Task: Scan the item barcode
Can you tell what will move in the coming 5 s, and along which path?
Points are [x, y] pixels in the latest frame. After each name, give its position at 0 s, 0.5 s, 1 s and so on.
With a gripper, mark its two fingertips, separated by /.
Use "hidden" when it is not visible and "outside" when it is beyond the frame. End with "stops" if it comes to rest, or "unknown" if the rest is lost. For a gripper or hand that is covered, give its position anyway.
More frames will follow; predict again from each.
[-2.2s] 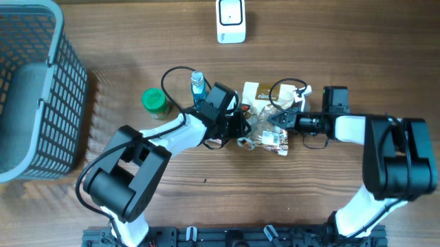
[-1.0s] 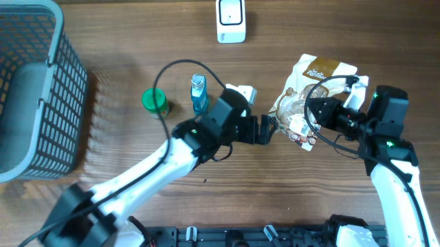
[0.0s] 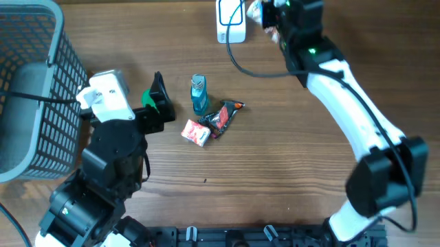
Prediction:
white and brown snack pouch: [267, 10] hidden [212, 0] [209, 1] [206, 2] [204, 3] [202, 4] [199, 5] hidden hidden [406, 41]
blue mouthwash bottle: [199, 95] [199, 95] [194, 99] [188, 103] [184, 105] [183, 105] [183, 105] [184, 106] [189, 109] stops
robot's left gripper: [110, 86]/[157, 76] [108, 97]/[155, 87] stops
robot's right gripper: outside outside outside outside [207, 4]/[208, 2] [207, 3]/[207, 1] [205, 3]/[205, 1] [205, 4]/[205, 2] outside outside [407, 32]/[409, 31]

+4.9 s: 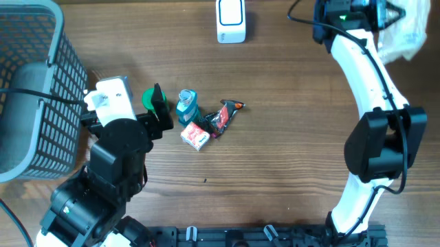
white and brown snack pouch: [404, 26] [412, 102] [417, 148] stops
robot's left gripper: [108, 96]/[155, 87] [108, 96]/[155, 87] [108, 97]/[155, 87] [109, 96]/[156, 87] [109, 99]/[156, 90] [67, 132]/[107, 102] [55, 148]/[95, 117] [54, 151]/[95, 120] [53, 155]/[94, 124] stops
robot's right gripper: [404, 13]/[406, 12] [425, 102]/[427, 103] [408, 109]/[437, 131] [338, 44]/[370, 59] [320, 53]/[353, 64] [241, 54]/[275, 69] [186, 80]/[220, 84] [183, 99]/[203, 70] [169, 114]/[185, 83] [171, 104]/[183, 83] [177, 98]/[183, 89]

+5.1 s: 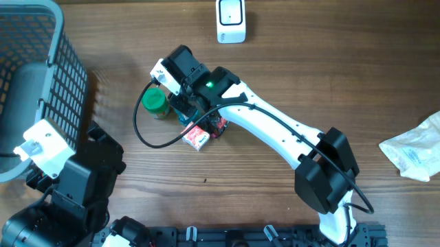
blue mouthwash bottle: [187, 109] [204, 102] [219, 98] stops
robot's right gripper: [177, 98]/[183, 90] [197, 88]/[203, 81] [211, 83]/[226, 77] [206, 91]/[239, 82] [196, 70]/[231, 71] [201, 85]/[234, 87] [208, 92]/[242, 93] [208, 94]/[241, 92] [207, 99]/[239, 95] [208, 100]/[238, 94] [212, 100]/[234, 95]

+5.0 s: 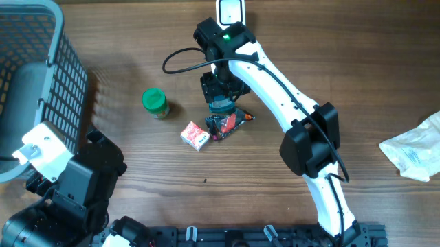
blue mouthwash bottle: [221, 99] [221, 99] [221, 99] [220, 99] [219, 99] [218, 99] [218, 99] [218, 100] [219, 100] [218, 98] [215, 89]
robot's right gripper: [212, 100]/[234, 95] [208, 100]/[237, 93] [209, 99]/[235, 92] [207, 100]/[236, 92] [207, 99]/[235, 91] [204, 99]/[235, 89] [206, 101]/[229, 79] [213, 113]/[221, 84] [215, 107]/[215, 80] [215, 100]/[214, 86] [211, 89]/[215, 79]

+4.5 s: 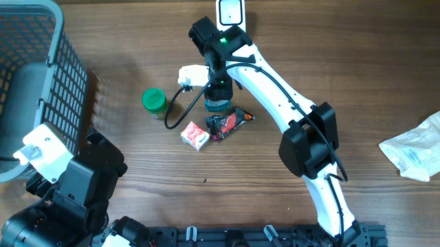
blue mouthwash bottle: [218, 97] [215, 89] [216, 72] [221, 46] [224, 27] [232, 15] [239, 2] [238, 1] [233, 0] stops
robot's right gripper: [215, 99]/[214, 85] [212, 90]/[215, 79] [213, 66]/[222, 60] [226, 30]/[231, 31] outside outside outside outside outside outside outside

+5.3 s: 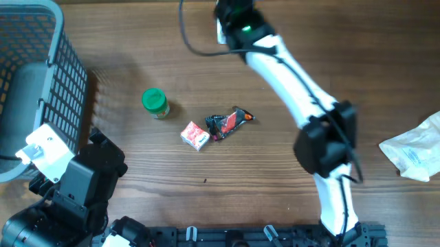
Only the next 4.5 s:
white and brown snack pouch: [417, 148] [417, 148] [417, 148] [416, 150] [415, 155] [414, 160] stops
blue mouthwash bottle: hidden hidden hidden [432, 115] [431, 106] [431, 98] [430, 93] stops
black and red snack packet: [228, 123] [228, 123] [228, 123] [228, 123] [228, 123] [228, 123] [228, 124] [227, 124] [228, 131] [223, 134]
robot's right gripper: outside [342, 6]/[355, 4] outside outside outside [240, 83]/[269, 98] [221, 110]/[242, 129] [228, 111]/[241, 129] [235, 126]/[240, 133] [228, 126]/[234, 132]

